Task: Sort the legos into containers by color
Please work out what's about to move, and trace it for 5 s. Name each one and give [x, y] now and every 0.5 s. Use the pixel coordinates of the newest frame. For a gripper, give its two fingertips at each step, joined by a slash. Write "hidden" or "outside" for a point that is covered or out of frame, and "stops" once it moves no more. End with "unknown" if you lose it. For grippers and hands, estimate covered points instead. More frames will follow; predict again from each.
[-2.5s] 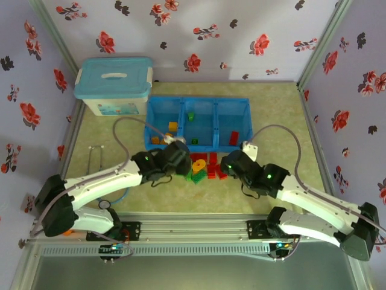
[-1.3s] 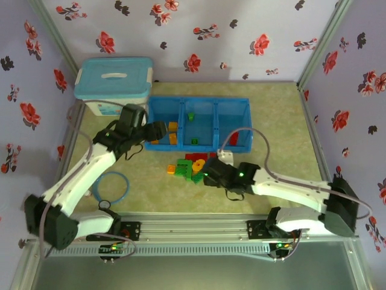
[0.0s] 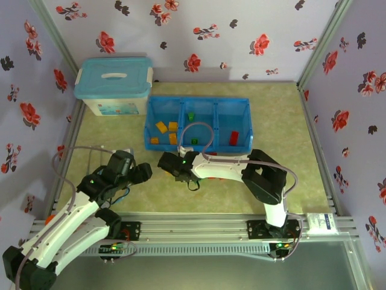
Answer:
robot's left gripper: [134, 173]/[148, 169] [133, 174]/[148, 170] [133, 174]/[147, 170] [139, 177]/[154, 175] [145, 181]/[160, 179] [149, 181]/[164, 179] [156, 171]/[169, 169] [160, 167]/[169, 166] [163, 166]/[169, 165] [155, 154]/[160, 153] [154, 130]/[162, 129]
robot's right gripper: [183, 173]/[193, 173] [184, 174]/[190, 174] [188, 157]/[192, 157] [201, 137]/[205, 137] [189, 131]/[200, 131] [190, 133]/[206, 132] [213, 162]/[229, 163] [225, 172]/[238, 175] [224, 172]/[237, 175] [221, 174]/[234, 177] [214, 179]/[228, 181]

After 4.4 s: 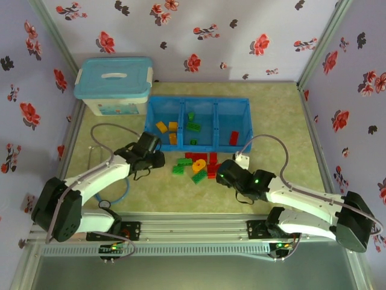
robot's left gripper: [156, 160]/[161, 159] [155, 132]/[161, 131] [148, 129]/[163, 126] [153, 127]/[162, 125] [154, 127]/[165, 125] [146, 149]/[157, 146] [137, 163]/[148, 160] [137, 165]/[148, 162] [139, 166]/[149, 163] [139, 171]/[149, 168] [140, 173]/[151, 170]
robot's right gripper: [222, 173]/[235, 176] [215, 178]/[229, 180] [199, 178]/[214, 180] [189, 176]/[204, 179] [195, 176]/[210, 179] [189, 174]/[205, 178] [191, 171]/[204, 178] [196, 176]/[204, 181] [196, 172]/[201, 173] [201, 142]/[206, 143] [194, 135]/[199, 135]

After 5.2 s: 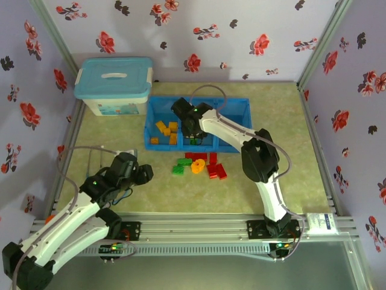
short green brick: [178, 170] [178, 170] [178, 170] [178, 170] [178, 170] hidden hidden hidden hidden [204, 135] [204, 135]
robot's left gripper: [139, 172]/[150, 170] [139, 172]/[150, 169] [139, 173]/[151, 171] [149, 179]/[162, 177] [170, 173]/[185, 174] [171, 172]/[184, 174] [173, 168]/[183, 169] [185, 136]/[195, 137] [190, 128]/[199, 129] [188, 127]/[203, 128] [175, 131]/[191, 132]
robot's right gripper: [192, 134]/[197, 134] [186, 126]/[196, 126] [186, 122]/[201, 121] [210, 149]/[226, 150] [224, 162]/[240, 166] [227, 164]/[242, 169] [226, 167]/[240, 172] [231, 171]/[245, 177] [233, 173]/[246, 179] [233, 174]/[247, 180] [222, 173]/[238, 176]

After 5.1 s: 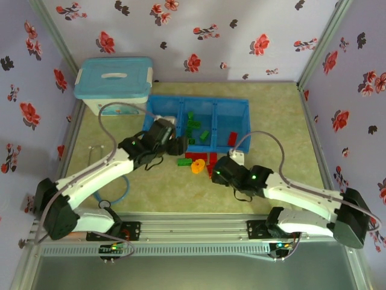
robot's left gripper: [168, 140]/[184, 142] [143, 175]/[157, 173] [136, 184]/[150, 181] [136, 184]/[150, 181] [136, 185]/[150, 182] [137, 185]/[150, 182] [137, 185]/[150, 182] [137, 185]/[151, 182] [140, 185]/[154, 183] [160, 177]/[176, 178] [189, 168]/[204, 171]
robot's right gripper: [217, 173]/[233, 175] [186, 166]/[205, 164] [174, 165]/[191, 162] [177, 166]/[194, 163] [175, 166]/[190, 163] [177, 165]/[187, 163] [185, 142]/[197, 141] [192, 132]/[204, 132] [189, 131]/[207, 130] [202, 134]/[223, 134] [230, 160]/[249, 164]

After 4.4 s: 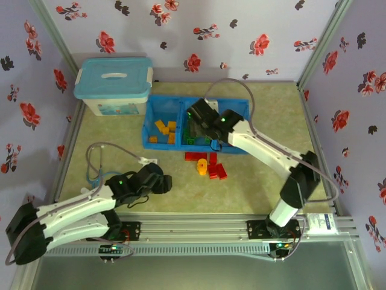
round orange lego piece: [202, 167] hidden hidden hidden hidden hidden hidden [166, 129] [166, 132] stops
robot's left gripper: [154, 180]/[169, 180] [185, 170]/[200, 172] [195, 165]/[209, 168] [196, 166]/[204, 167] [180, 171]/[188, 172] [152, 153]/[160, 152] [150, 134]/[157, 133] [157, 120]/[167, 118] [153, 129]/[169, 127] [143, 148]/[159, 146] [135, 159]/[152, 157]
robot's right gripper: [196, 128]/[216, 128] [226, 157]/[246, 160] [235, 166]/[254, 172] [234, 166]/[252, 172] [230, 163]/[248, 169] [225, 165]/[243, 169] [221, 165]/[239, 169] [222, 165]/[240, 169] [224, 169]/[240, 172] [219, 175]/[235, 174] [215, 174]/[228, 172]

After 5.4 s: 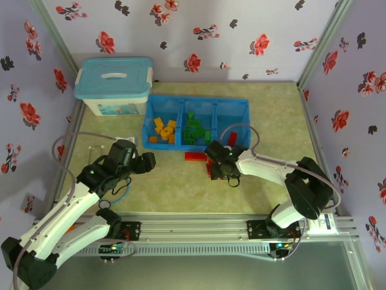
long red brick: hidden [221, 172] hidden hidden hidden [226, 139] stops
robot's left gripper: [135, 160]/[151, 157] [135, 161]/[151, 158] [135, 161]/[151, 159] [135, 162]/[151, 160] [138, 171]/[153, 169] [150, 179]/[165, 178] [171, 165]/[186, 165] [182, 153]/[195, 153] [184, 151]/[195, 152] [179, 155]/[189, 155] [174, 160]/[182, 160]
robot's right gripper: [217, 174]/[230, 173] [219, 173]/[231, 173] [221, 174]/[229, 174] [224, 166]/[230, 166] [232, 133]/[238, 135] [225, 131]/[241, 133] [229, 159]/[244, 161] [232, 164]/[247, 168] [231, 168]/[245, 171] [229, 170]/[242, 173] [228, 170]/[242, 173]

